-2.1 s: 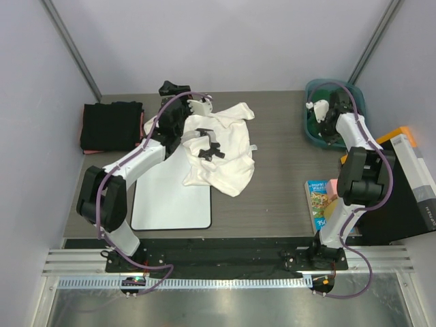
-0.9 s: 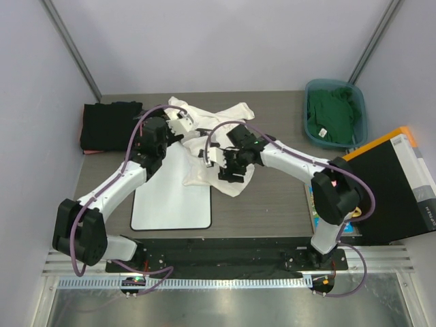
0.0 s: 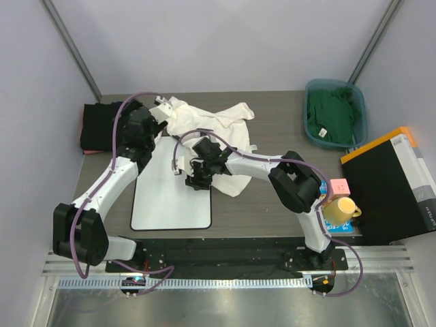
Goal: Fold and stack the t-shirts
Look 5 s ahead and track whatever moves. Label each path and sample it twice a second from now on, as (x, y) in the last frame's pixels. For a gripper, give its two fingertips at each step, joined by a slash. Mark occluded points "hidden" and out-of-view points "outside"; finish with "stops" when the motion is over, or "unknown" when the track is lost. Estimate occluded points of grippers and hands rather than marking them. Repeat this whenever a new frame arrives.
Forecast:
white t-shirt with robot print: (215, 144) (216, 140) (228, 138) (237, 137) (238, 137) (238, 137) (237, 137) (237, 137) (237, 137) (236, 136) (234, 130)
robot's left gripper: (121, 111)/(142, 125) (124, 110)/(145, 125) (145, 117)/(161, 136) (180, 136)/(191, 155) (176, 142)/(189, 159) (178, 144)/(190, 162) (179, 146)/(187, 159) (180, 138)/(193, 155) (179, 155)/(192, 174) (183, 164)/(188, 171) (179, 148)/(179, 148)
robot's right gripper: (196, 189)/(195, 179) (205, 175)/(205, 175) (255, 133)/(255, 133) (268, 136)/(268, 136) (267, 132)/(267, 132) (265, 129)/(265, 129) (266, 126)/(266, 126) (267, 127)/(267, 127) (267, 126)/(267, 126) (266, 123)/(266, 123) (268, 116)/(268, 116)

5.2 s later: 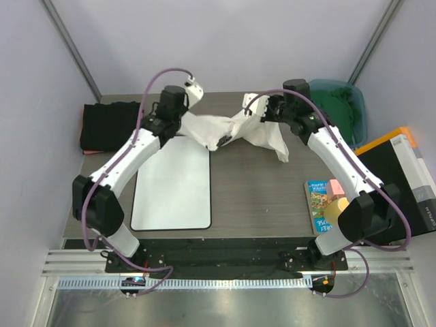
white t-shirt with robot print: (234, 127) (223, 115) (228, 113) (226, 143) (230, 159) (231, 163) (233, 162) stops
robot's left gripper: (168, 107)/(168, 108) (156, 75)/(156, 75) (154, 87)/(154, 87) (160, 107)/(161, 108) (158, 119)/(167, 137) (201, 143)/(206, 164) (221, 168)/(221, 184) (226, 179)/(229, 194) (224, 181)/(228, 194) (225, 186)/(227, 198) (228, 193)/(228, 194)
robot's right gripper: (267, 105)/(267, 105) (270, 70)/(270, 70) (280, 68)/(280, 68) (280, 83)/(280, 83) (272, 100)/(272, 100) (270, 128)/(270, 128) (271, 112)/(271, 112) (269, 110)/(269, 110) (270, 108)/(270, 108) stops

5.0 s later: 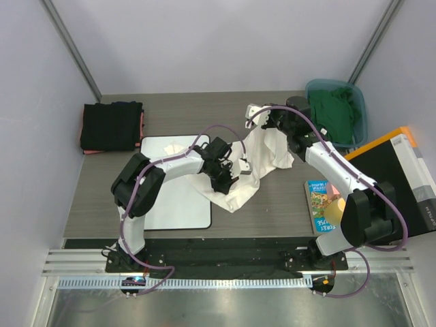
white t-shirt with robot print: (236, 163) (235, 155) (228, 139) (228, 138) (228, 138) (228, 138) (228, 138) (232, 136) (232, 131) (229, 96) (271, 133)
robot's left gripper: (228, 194)/(228, 194) (213, 174)/(213, 174) (187, 131)/(194, 148) (197, 145)/(201, 156) (195, 149)/(197, 159) (196, 146)/(198, 157) (198, 149)/(198, 150) (193, 135)/(194, 135) (185, 108)/(185, 108) (140, 53)/(141, 53) (118, 73)/(119, 73)
robot's right gripper: (270, 105)/(270, 105) (270, 102)/(270, 102) (270, 100)/(270, 100) (271, 102)/(271, 102) (271, 102)/(271, 102) (271, 102)/(271, 102) (270, 101)/(270, 101) (270, 97)/(270, 97) (273, 90)/(273, 90) (299, 46)/(299, 46) (302, 87)/(302, 87)

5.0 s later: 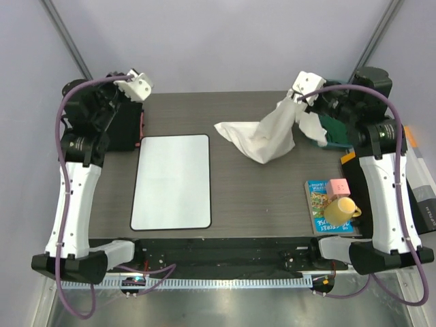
white t-shirt with robot print: (271, 133) (276, 149) (281, 152) (281, 152) (282, 153) (283, 153) (283, 153) (281, 151) (269, 132) (240, 106) (227, 124)
robot's left gripper: (119, 73)/(119, 74) (205, 126)/(209, 147) (253, 132)/(251, 153) (265, 145)/(261, 163) (269, 134)/(266, 152) (263, 134)/(259, 149) (263, 138)/(259, 149) (261, 144)/(261, 145) (233, 93)/(233, 94) (160, 55)/(161, 56) (124, 97)/(124, 97)
robot's right gripper: (302, 88)/(302, 88) (293, 122)/(293, 122) (295, 140)/(295, 140) (300, 135)/(300, 135) (304, 132)/(304, 132) (304, 129)/(304, 129) (303, 129)/(303, 129) (303, 127)/(303, 127) (308, 105)/(308, 105) (291, 85)/(291, 85) (297, 94)/(297, 94)

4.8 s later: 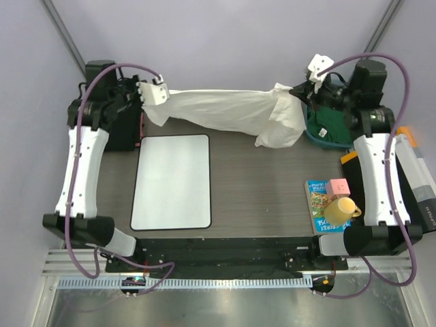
white t-shirt with robot print: (232, 114) (218, 141) (210, 105) (216, 59) (230, 135) (229, 167) (224, 139) (225, 85) (202, 98) (212, 121) (223, 143)
robot's left gripper: (135, 88)/(135, 88) (115, 92)/(115, 93) (123, 56)/(123, 56) (86, 23)/(86, 23) (135, 151)/(135, 151) (137, 176)/(137, 176) (154, 115)/(154, 115) (125, 6)/(125, 6) (138, 159)/(138, 159) (139, 193)/(139, 193) (142, 159)/(142, 159)
robot's right gripper: (291, 90)/(291, 90) (301, 89)/(301, 89) (287, 52)/(287, 52) (301, 40)/(301, 40) (289, 149)/(289, 149) (291, 164)/(291, 164) (287, 110)/(287, 110) (319, 17)/(319, 17) (294, 139)/(294, 139) (295, 179)/(295, 179) (292, 147)/(292, 147)

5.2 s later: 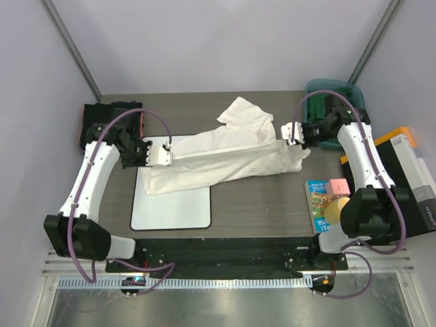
white t-shirt with robot print: (227, 151) (220, 155) (220, 156) (219, 157) (219, 157) (219, 157) (219, 156) (213, 128) (211, 85) (208, 72) (198, 86)
robot's left gripper: (140, 163)/(140, 163) (136, 176)/(135, 176) (138, 171)/(138, 172) (139, 171)/(138, 171) (138, 169)/(138, 169) (137, 166)/(137, 167) (138, 165)/(138, 165) (145, 96)/(145, 96) (100, 45)/(100, 45) (53, 21)/(53, 21) (80, 19)/(80, 19)
robot's right gripper: (290, 141)/(290, 141) (286, 173)/(284, 164) (281, 178)/(277, 168) (273, 178)/(269, 169) (275, 181)/(270, 172) (275, 182)/(271, 174) (274, 174)/(274, 174) (276, 74)/(276, 74) (321, 27)/(321, 27) outside outside

